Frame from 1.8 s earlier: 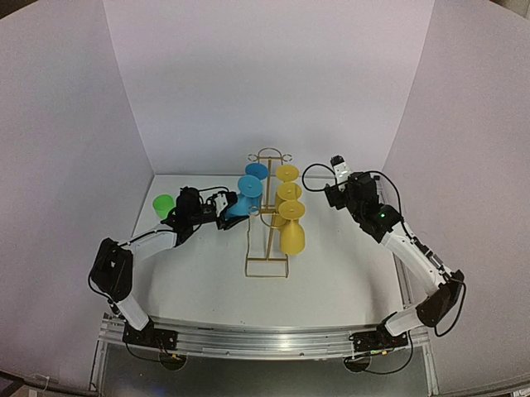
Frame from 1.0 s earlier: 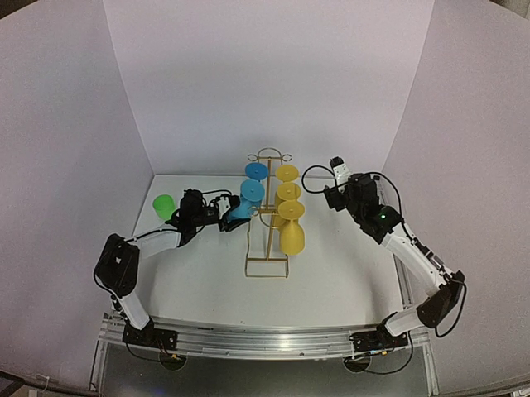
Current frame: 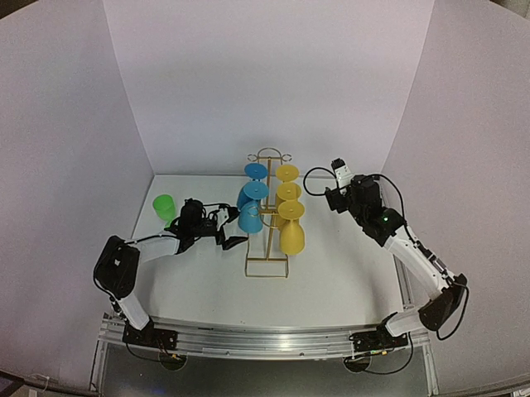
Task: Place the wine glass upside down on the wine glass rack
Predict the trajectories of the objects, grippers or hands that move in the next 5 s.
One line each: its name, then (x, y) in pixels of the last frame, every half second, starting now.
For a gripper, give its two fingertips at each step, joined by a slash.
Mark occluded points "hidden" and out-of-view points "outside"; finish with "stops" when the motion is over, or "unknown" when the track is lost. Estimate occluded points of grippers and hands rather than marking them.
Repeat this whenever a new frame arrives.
green wine glass: (166, 212) (166, 212) (166, 212) (166, 212) (166, 212) (182, 177) (197, 173) (212, 181) (225, 185) (224, 178) (220, 197)
left gripper: (239, 211)/(248, 238) (203, 203)/(214, 235) (180, 198)/(183, 218) (157, 194)/(152, 201) (159, 197)/(154, 203) (170, 173)/(175, 190) (183, 175)/(187, 193) (197, 187)/(197, 202) (207, 195)/(206, 211) (200, 182)/(215, 215) (200, 177)/(220, 220)
right gripper: (326, 189)/(334, 194) (330, 188)/(337, 192) (330, 189)/(338, 193) (330, 190)/(339, 194) (330, 190)/(339, 194) (324, 168)/(333, 172) (302, 161)/(309, 165) (274, 159)/(279, 163) (250, 156)/(253, 160) (250, 152)/(252, 157) (244, 164)/(242, 168)

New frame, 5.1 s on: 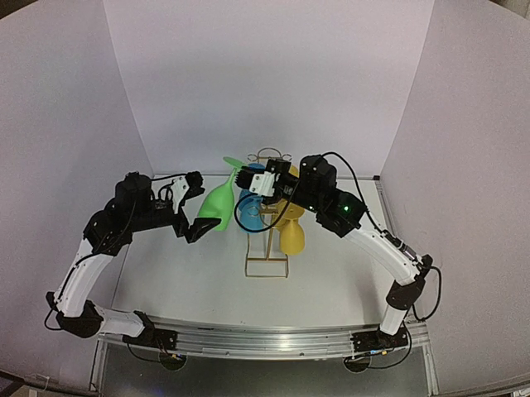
green wine glass: (219, 199) (216, 205) (215, 208) (206, 206) (225, 216) (238, 216) (242, 217) (245, 220) (247, 223) (249, 226) (252, 229)
left gripper: (200, 176)/(221, 221) (206, 180)/(225, 227) (209, 183)/(228, 231) (196, 189)/(222, 227) (219, 211)/(236, 235) (233, 213)/(248, 232) (237, 213)/(251, 234) (240, 215)/(253, 236) (242, 217)/(255, 241) (243, 220)/(256, 247) (233, 225)/(247, 253)
right gripper: (243, 165)/(241, 170) (236, 171)/(236, 176) (234, 174)/(234, 179) (247, 157)/(241, 185) (312, 168)/(310, 178) (326, 189)/(332, 192) (329, 192)/(335, 196) (331, 193)/(337, 197) stops

